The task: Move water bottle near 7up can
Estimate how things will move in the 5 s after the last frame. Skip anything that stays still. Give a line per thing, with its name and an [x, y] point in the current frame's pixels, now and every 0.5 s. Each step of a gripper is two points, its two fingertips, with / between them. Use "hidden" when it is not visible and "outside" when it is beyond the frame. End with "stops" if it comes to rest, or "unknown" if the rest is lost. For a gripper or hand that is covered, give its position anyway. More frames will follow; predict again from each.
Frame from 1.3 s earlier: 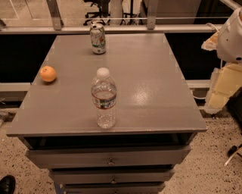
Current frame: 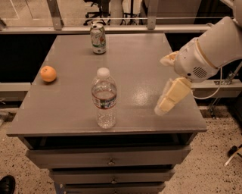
clear plastic water bottle: [104, 99] [104, 99] [104, 99] [104, 98] [103, 96] [107, 90] [121, 70] [123, 64] [123, 53] [123, 31] [121, 12]
robot gripper: [158, 112]/[161, 61] [140, 114]/[143, 66] [124, 120]/[129, 71] [111, 122]/[117, 78] [98, 113]/[105, 89] [102, 105]/[109, 84] [117, 86]/[123, 64] [118, 81]/[125, 59] [117, 70]/[125, 48] [116, 47]/[125, 28] [114, 28]/[123, 11]

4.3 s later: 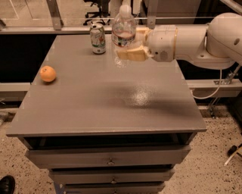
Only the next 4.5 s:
clear plastic water bottle: [123, 37] [122, 18] [120, 15] [118, 20] [116, 25] [115, 29] [114, 33] stops
robot gripper: [116, 53]/[126, 34] [114, 34]/[124, 16] [113, 30]/[121, 14] [111, 32]/[119, 19] [110, 35]/[117, 25] [109, 38]/[115, 28] [108, 42]/[115, 31] [107, 47]/[115, 32] [109, 50]/[123, 30] [113, 51]/[130, 27]

